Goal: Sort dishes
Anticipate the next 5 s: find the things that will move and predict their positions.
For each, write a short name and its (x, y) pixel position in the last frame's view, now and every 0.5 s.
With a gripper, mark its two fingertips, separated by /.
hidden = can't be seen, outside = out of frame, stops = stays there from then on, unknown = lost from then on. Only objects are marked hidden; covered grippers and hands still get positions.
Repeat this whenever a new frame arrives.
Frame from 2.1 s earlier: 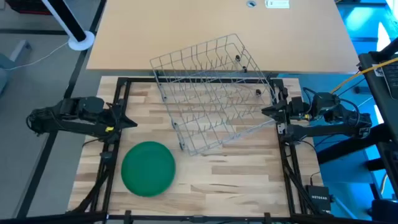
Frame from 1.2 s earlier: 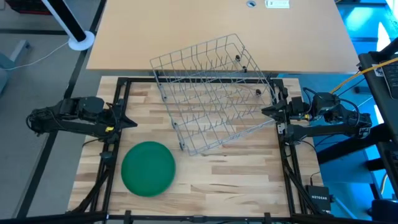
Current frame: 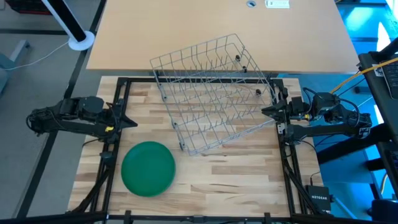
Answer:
robot's left gripper: (139, 126)/(139, 126) (142, 116)/(142, 116) (149, 112)/(149, 112) (152, 126)/(153, 129) (142, 134)/(144, 138) (142, 136)/(144, 141) (131, 136)/(132, 141) (138, 138)/(140, 143) (145, 140)/(146, 144) (144, 141)/(145, 145) (144, 143)/(144, 143)

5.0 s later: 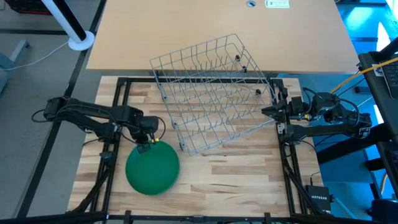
green plate: (152, 167) (154, 166) (155, 165) (154, 167) (152, 174) (160, 178) (178, 159) (192, 118) (190, 87) (195, 87) (196, 90)
robot's left gripper: (144, 143)/(144, 143) (143, 143)/(143, 144) (145, 140)/(145, 140) (146, 140)/(146, 140) (143, 150)/(143, 150) (151, 151)/(151, 151) (167, 132)/(167, 132) (167, 100)/(167, 100) (161, 81)/(161, 81) (172, 82)/(172, 82) (174, 83)/(174, 83)
robot's right gripper: (261, 113)/(261, 111) (261, 113)/(261, 111) (261, 113)/(261, 111) (261, 113)/(261, 111) (261, 113)/(261, 111) (261, 113)/(260, 111) (258, 112)/(258, 110) (258, 99)/(257, 91) (246, 87)/(244, 85) (216, 96)/(215, 100) (217, 80)/(214, 85)

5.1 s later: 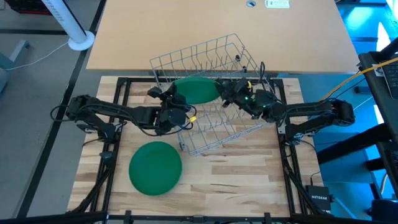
green plate: (196, 90) (196, 90) (197, 89) (198, 90) (198, 91) (198, 87) (198, 86) (203, 77) (209, 68) (227, 56) (238, 51)
robot's left gripper: (175, 83)/(175, 83) (175, 83)/(175, 83) (176, 84)/(176, 84) (176, 86)/(176, 86) (180, 90)/(180, 90) (180, 90)/(181, 90) (180, 92)/(184, 95) (182, 95)/(186, 99) (179, 97)/(184, 102) stops
robot's right gripper: (217, 78)/(215, 83) (215, 82)/(213, 86) (218, 78)/(216, 82) (217, 76)/(216, 81) (213, 79)/(213, 81) (212, 79)/(212, 79) (209, 81)/(209, 81) (208, 80)/(208, 80) (216, 73)/(216, 73) (238, 63)/(238, 63) (248, 62)/(248, 62)

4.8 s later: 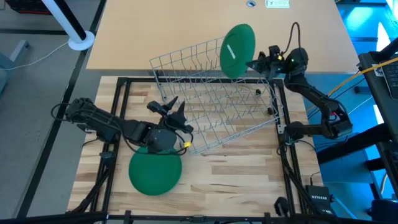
green plate: (238, 51) (238, 50) (236, 49) (234, 50) (233, 51) (233, 51) (232, 53) (231, 57) (231, 58) (233, 58) (234, 58)
robot's right gripper: (247, 63)/(247, 63) (245, 64)/(245, 64) (243, 67)/(243, 67) (242, 68)/(242, 68) (240, 69)/(240, 69) (240, 70)/(240, 70) (240, 71)/(240, 71) (239, 70)/(239, 69) (239, 68)/(239, 66) (239, 68)/(239, 66) (242, 67)/(244, 65)

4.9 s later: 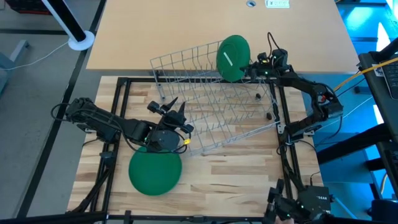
robot's left gripper: (178, 97)/(184, 101) (178, 97)/(184, 101) (178, 98)/(184, 102) (175, 100)/(181, 105) (169, 123)/(172, 129) (147, 128)/(151, 134) (145, 141)/(149, 146) (144, 144)/(148, 148) (145, 142)/(148, 146) (147, 143)/(148, 144) (147, 144)/(148, 144)
robot's right gripper: (241, 67)/(243, 66) (249, 69)/(252, 67) (258, 70)/(261, 69) (265, 73)/(267, 71) (268, 92)/(267, 89) (272, 98)/(270, 95) (275, 96)/(273, 93) (283, 93)/(281, 89) stops

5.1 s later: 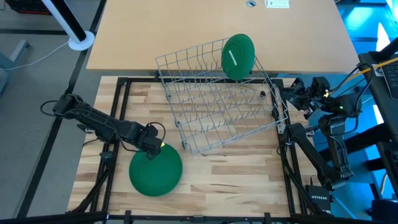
green plate: (156, 169) (156, 170) (158, 172) (160, 171) (162, 170) (163, 169) (163, 169) (164, 170) stops
robot's left gripper: (147, 144)/(148, 144) (146, 145)/(148, 147) (148, 148)/(148, 149) (148, 148)/(148, 148) (147, 147)/(147, 147) (147, 145)/(147, 145) (148, 146)/(148, 146) (149, 148)/(149, 148) (150, 148)/(150, 148) (152, 149)/(152, 149) (152, 148)/(154, 151)
robot's right gripper: (283, 94)/(280, 89) (279, 94)/(277, 90) (279, 94)/(277, 90) (279, 94)/(277, 90) (274, 97)/(273, 93) stops

